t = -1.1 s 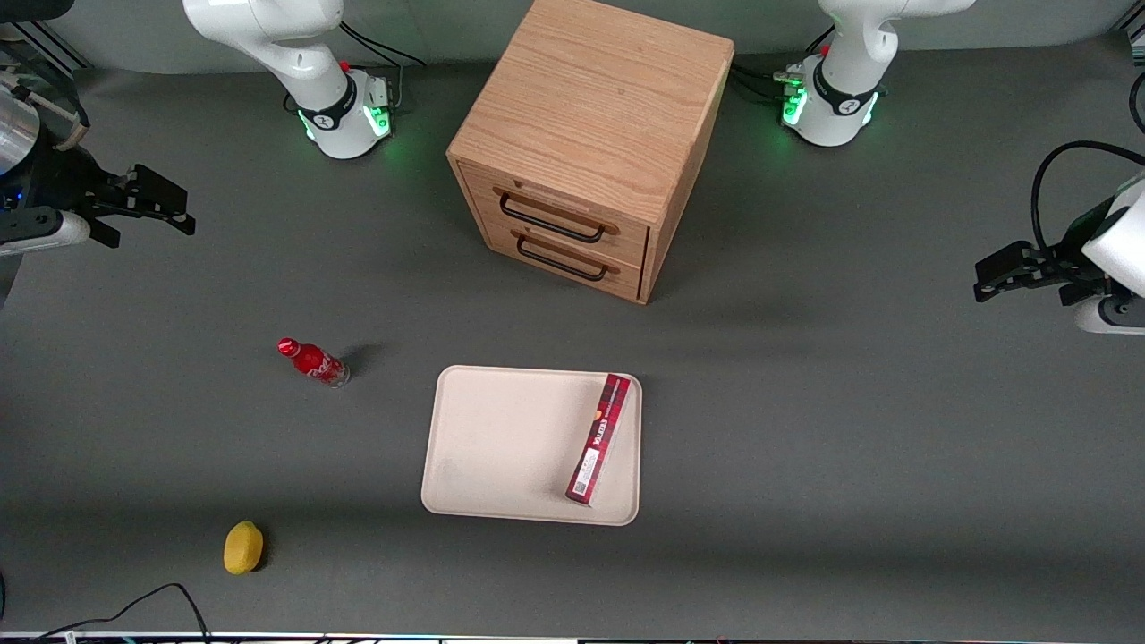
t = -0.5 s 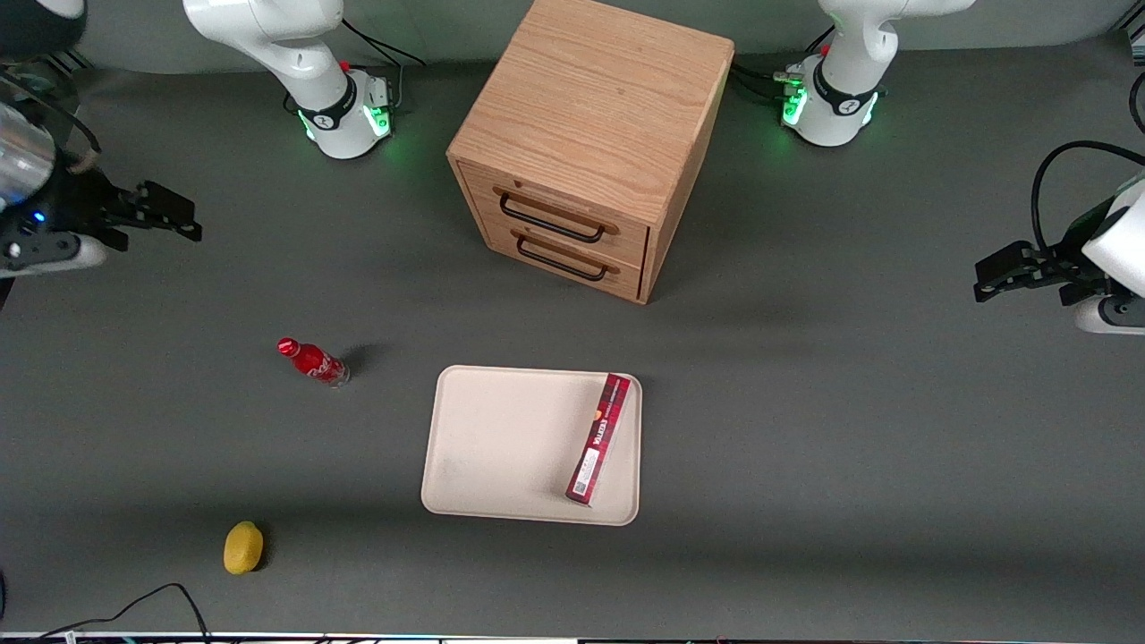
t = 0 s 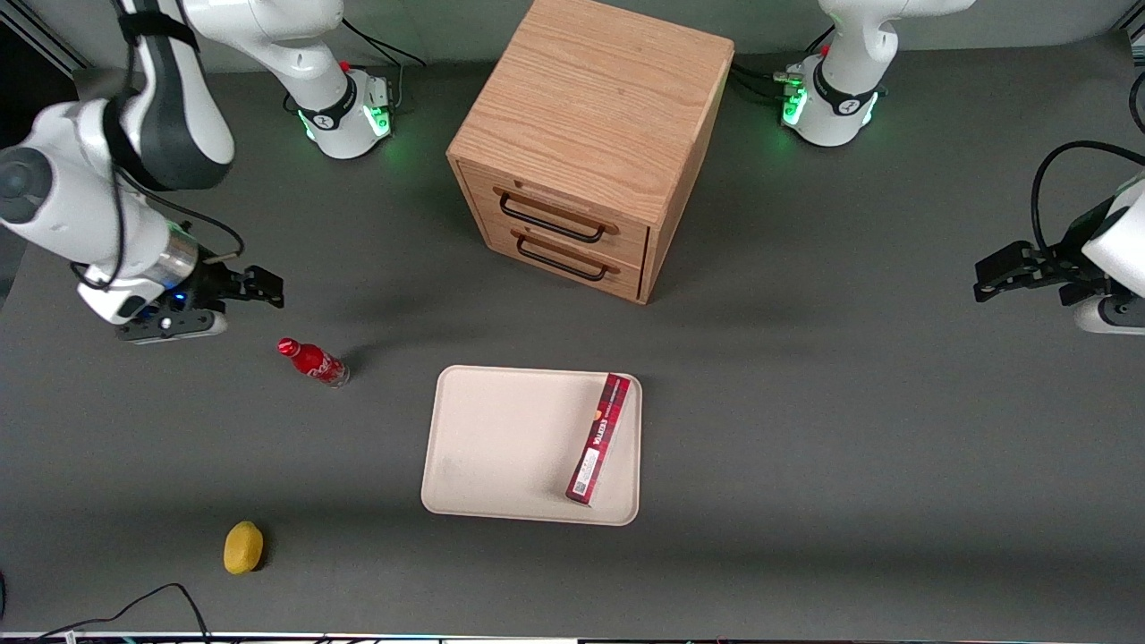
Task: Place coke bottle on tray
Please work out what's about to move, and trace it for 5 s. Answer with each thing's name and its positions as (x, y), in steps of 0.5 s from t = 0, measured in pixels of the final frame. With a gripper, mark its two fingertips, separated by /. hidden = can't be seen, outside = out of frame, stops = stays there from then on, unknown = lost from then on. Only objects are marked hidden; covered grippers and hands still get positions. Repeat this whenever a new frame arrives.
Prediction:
red coke bottle: (317, 363) (317, 363) (317, 363) (317, 363) (289, 342) (249, 311) (220, 289) (351, 381) (431, 442) (439, 458) (444, 467)
gripper: (227, 311)/(281, 304) (257, 340)/(306, 333) (274, 354)/(320, 347) (276, 355)/(314, 349) (287, 349)/(304, 346) (250, 323)/(268, 320) (159, 275)/(182, 270) (286, 368)/(308, 367) (410, 450)/(428, 450) (418, 460)/(438, 460) (373, 426)/(429, 427)

